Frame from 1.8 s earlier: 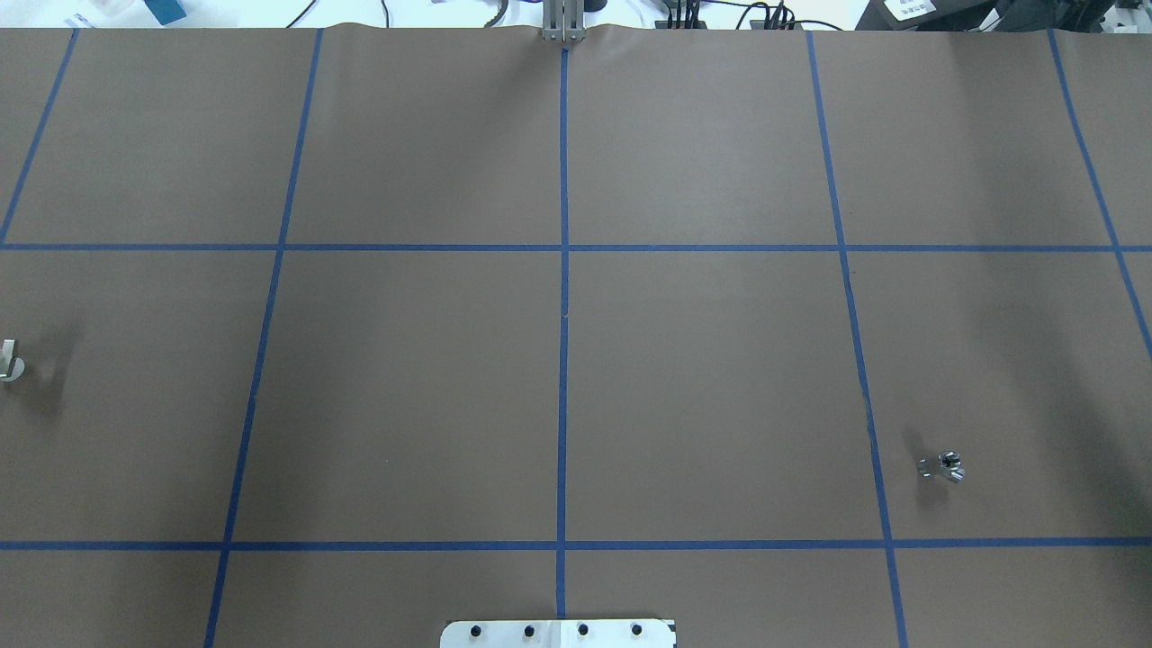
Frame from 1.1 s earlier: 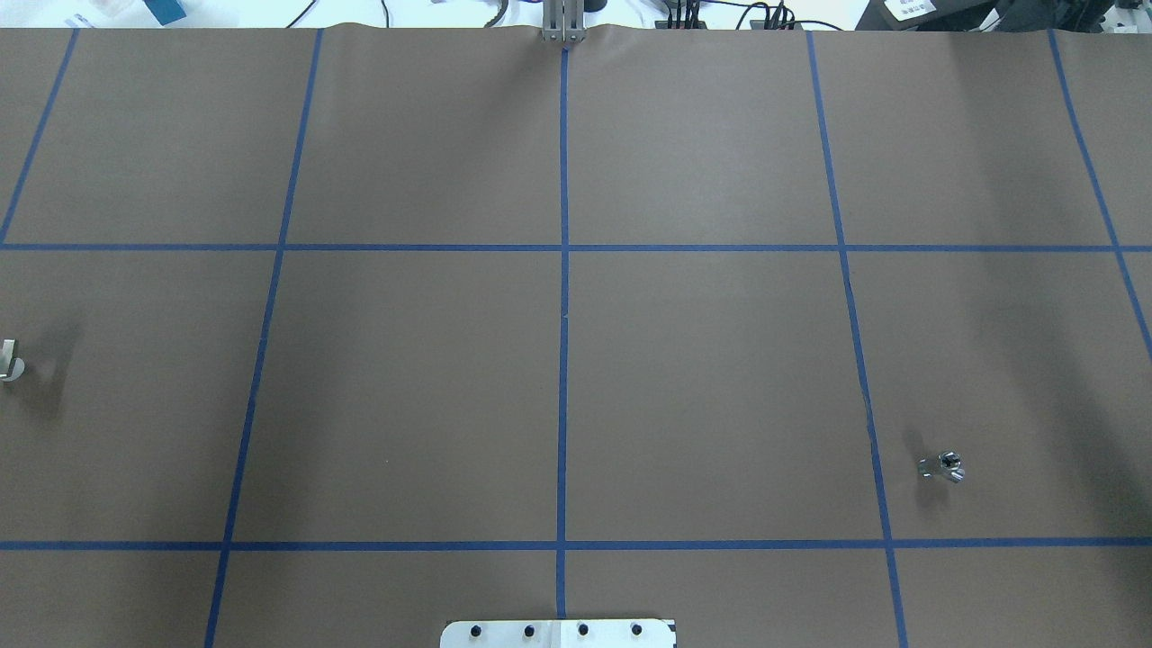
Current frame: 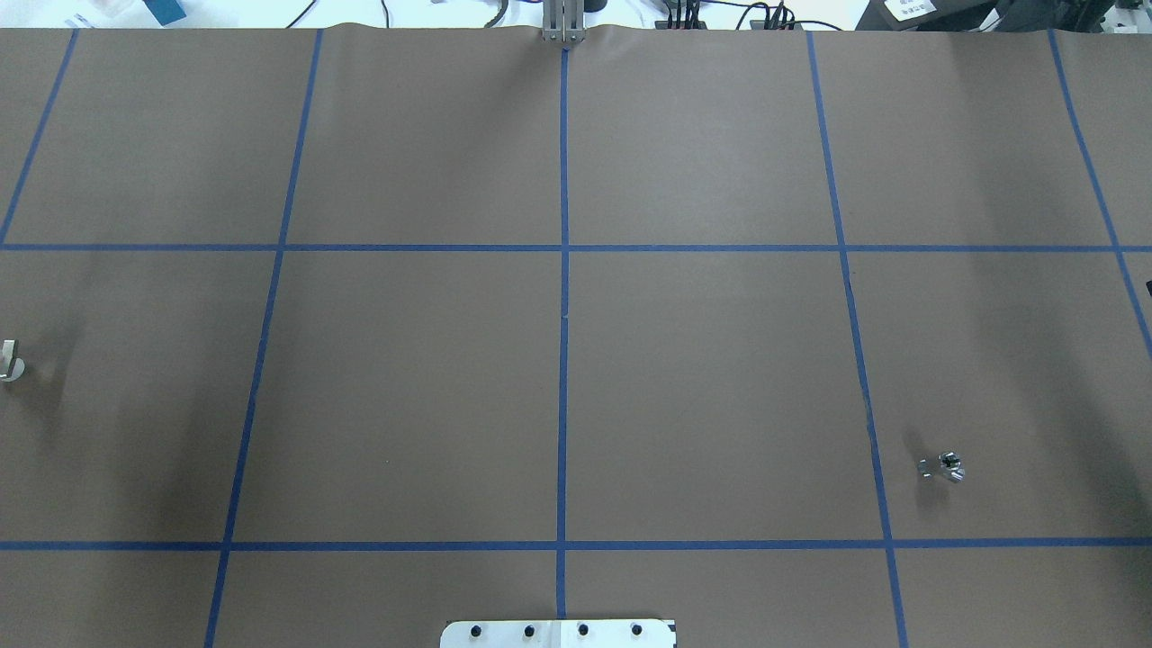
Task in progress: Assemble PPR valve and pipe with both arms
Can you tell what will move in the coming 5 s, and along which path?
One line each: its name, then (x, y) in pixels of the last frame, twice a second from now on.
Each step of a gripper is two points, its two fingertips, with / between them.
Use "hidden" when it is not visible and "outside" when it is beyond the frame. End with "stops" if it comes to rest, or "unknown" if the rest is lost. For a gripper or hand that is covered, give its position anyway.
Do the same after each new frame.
white PPR valve: (7, 362) (7, 362) (7, 362) (7, 362) (7, 362) (17, 351) (28, 338) (166, 328) (373, 320) (531, 299) (570, 297)
robot's left gripper: outside outside outside outside outside outside outside (69, 302)/(97, 300) (342, 312)/(372, 306) (509, 297)/(538, 290) (552, 293)/(578, 286)
robot's right gripper: (1150, 292)/outside (1137, 294)/outside (1133, 297)/outside (1131, 298)/outside (1131, 298)/outside (1131, 298)/outside (1131, 298)/outside (1110, 300)/outside (1077, 310)/(1137, 298) (1062, 320)/(1121, 307) (1055, 324)/(1114, 312)

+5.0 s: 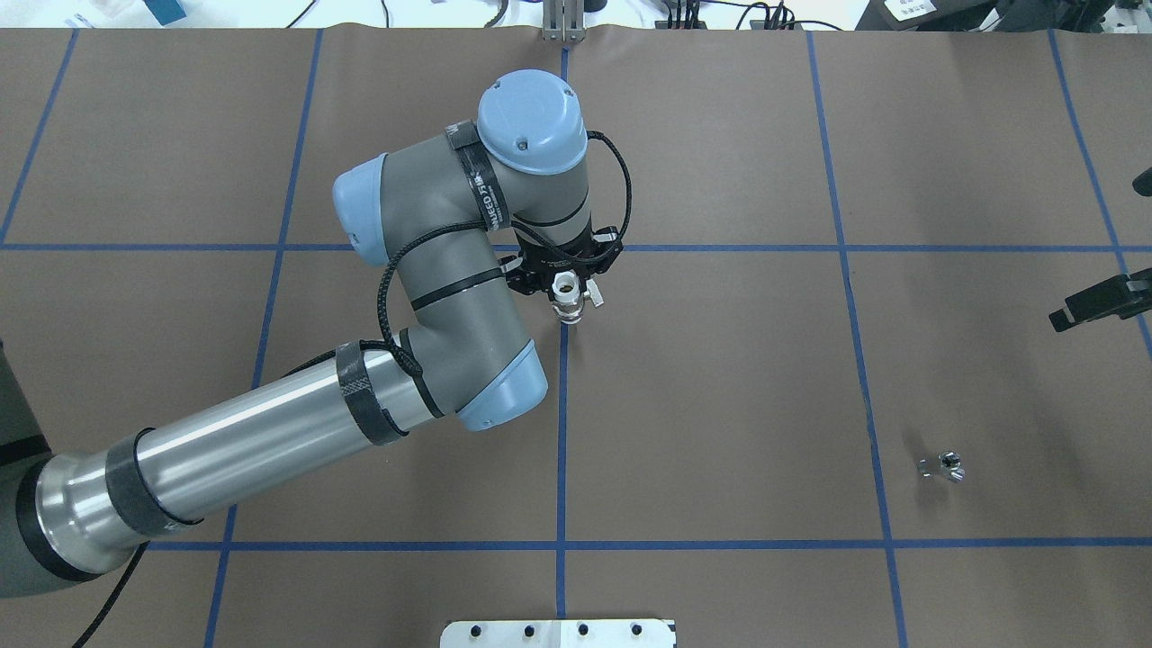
robot's left gripper: (551, 293)/(578, 286) (550, 295)/(576, 287) (548, 298)/(574, 290) (548, 300)/(574, 292) (547, 300)/(574, 293) (546, 301)/(572, 293) (542, 297)/(575, 288) (543, 296)/(583, 285) (489, 313)/(531, 301) (463, 315)/(505, 304) (444, 318)/(486, 307)
robot's right gripper: (1055, 324)/(1114, 312) (1053, 325)/(1113, 314) (1053, 325)/(1113, 314) (1053, 325)/(1113, 314) (1053, 325)/(1113, 314) (1053, 325)/(1113, 314) (1053, 326)/(1113, 315) (1050, 325)/(1110, 315) (980, 352)/(1041, 345) (948, 433)/(1009, 414) (925, 463)/(982, 438)

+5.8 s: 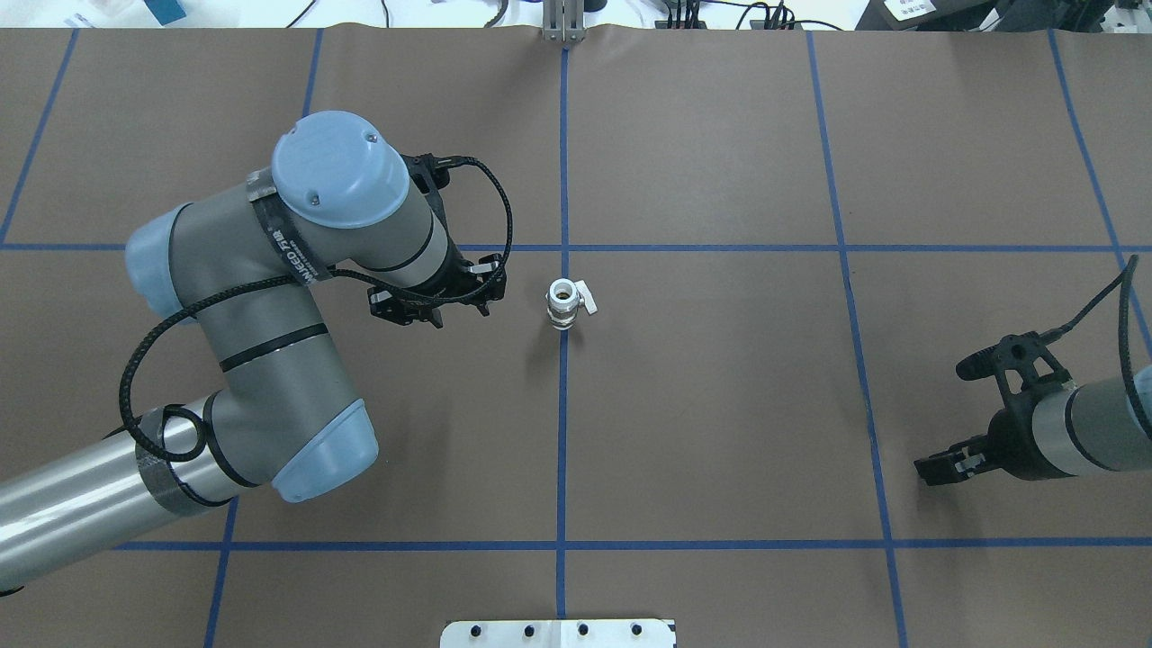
chrome pipe fitting: hidden hidden (943, 468) (921, 451) (877, 419) (764, 366) (627, 308) (584, 285) (569, 274) stops
robot's left gripper: (440, 319)/(483, 308) (440, 319)/(484, 308) (440, 319)/(484, 308) (440, 319)/(484, 307) (407, 321)/(453, 311) (306, 320)/(353, 317) (221, 315)/(268, 316) (180, 313)/(227, 314) stops
robot's right gripper: (920, 469)/(973, 446) (923, 471)/(970, 451) (930, 469)/(958, 456) (934, 465)/(953, 457) (901, 434)/(921, 427) (752, 360)/(775, 358) (606, 302)/(629, 307) (563, 277)/(586, 283) stops

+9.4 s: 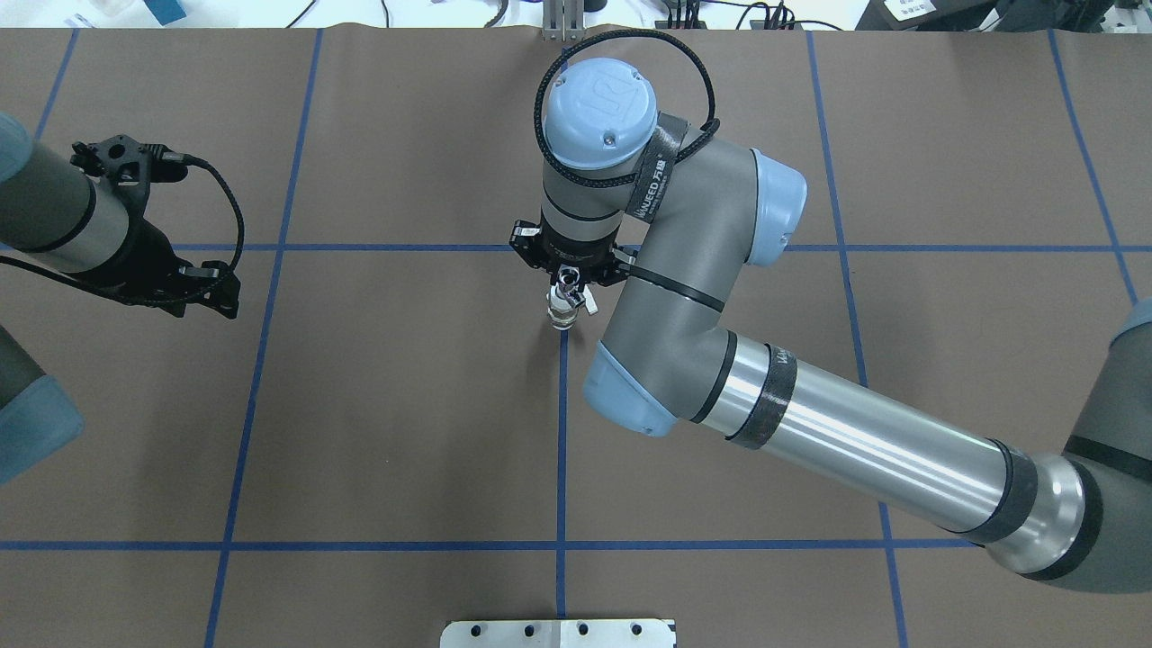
robot's left gripper: (184, 309)/(233, 311) (183, 309)/(233, 311) (183, 309)/(233, 311) (178, 306)/(228, 307) (116, 282)/(166, 287) outside/(1, 276) outside outside outside outside outside
robot's right gripper: (556, 282)/(579, 288) (548, 280)/(589, 290) (540, 276)/(594, 289) (539, 273)/(611, 291) (665, 287)/(737, 299) (861, 288)/(934, 284) (1070, 305)/(1140, 293) outside outside outside outside

